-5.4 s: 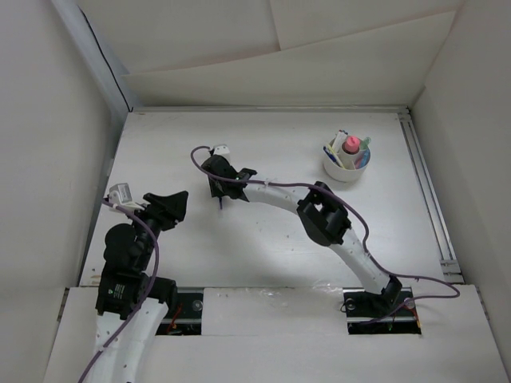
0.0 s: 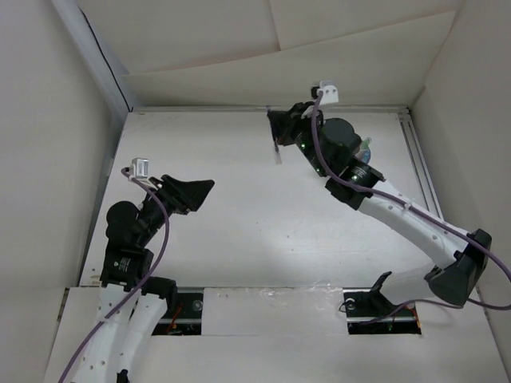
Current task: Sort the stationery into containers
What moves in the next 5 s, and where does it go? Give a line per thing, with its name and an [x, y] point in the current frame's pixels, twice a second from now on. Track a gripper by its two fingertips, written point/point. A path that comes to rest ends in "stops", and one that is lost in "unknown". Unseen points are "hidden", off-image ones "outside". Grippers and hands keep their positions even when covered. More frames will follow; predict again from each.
blue pen: [275, 146] [270, 148] [265, 150] [260, 152] [255, 154] [249, 156] [244, 158] [239, 160] [234, 163] [228, 165] [276, 148]
left gripper: [215, 182]/[211, 184] [217, 182]/[213, 185] [219, 183]/[215, 185] [221, 183]/[217, 185] [223, 183]/[219, 186] [225, 184]/[221, 186] [227, 184]/[223, 186] [229, 184]/[225, 187] [231, 185]/[227, 187] [233, 185]/[229, 187] [225, 181]/[221, 184]
right gripper: [271, 132]/[276, 137] [266, 133]/[271, 139] [260, 135]/[265, 140] [255, 137]/[260, 142] [249, 138]/[255, 143] [244, 140]/[249, 145] [238, 141]/[244, 146] [233, 143]/[238, 147] [228, 145]/[233, 149] [222, 146]/[228, 150] [277, 135]/[281, 138]

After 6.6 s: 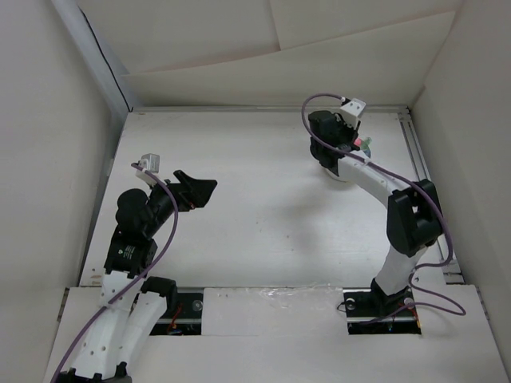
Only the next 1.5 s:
right gripper: [329, 144]/[335, 144] [315, 130]/[353, 131] [280, 165]/[319, 164] [273, 225]/[292, 221]

